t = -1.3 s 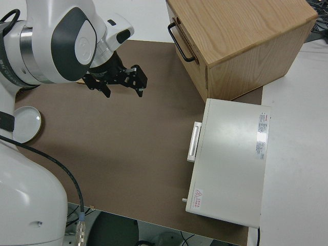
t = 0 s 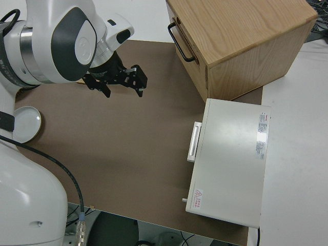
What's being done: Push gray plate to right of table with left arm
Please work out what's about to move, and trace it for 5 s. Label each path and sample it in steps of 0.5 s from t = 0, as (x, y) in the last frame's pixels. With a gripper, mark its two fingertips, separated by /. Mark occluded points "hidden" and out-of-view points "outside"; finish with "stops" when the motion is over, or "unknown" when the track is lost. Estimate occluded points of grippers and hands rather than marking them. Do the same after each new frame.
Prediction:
gray plate: (23, 125) (23, 125) (23, 125) (23, 125) (24, 125) (27, 124) (41, 126) (55, 129) (70, 131) (86, 135) (93, 136)
left gripper: outside outside outside (14, 121)/(2, 124) (13, 124)/(4, 127) (11, 126)/(9, 127) (25, 128)/(23, 129) (39, 130)/(37, 132) (53, 133)/(52, 135) (68, 138)/(67, 140) (78, 139)/(72, 141)

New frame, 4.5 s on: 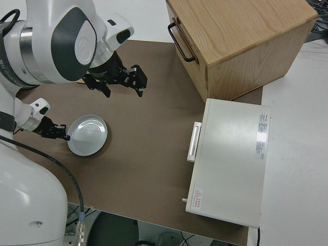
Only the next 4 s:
gray plate: (87, 135) (93, 136) (99, 136) stops
left gripper: (69, 138)/(68, 140) (78, 139)/(73, 141) (84, 138)/(74, 141) (68, 130)/(53, 133) (54, 124)/(35, 126) outside outside outside outside

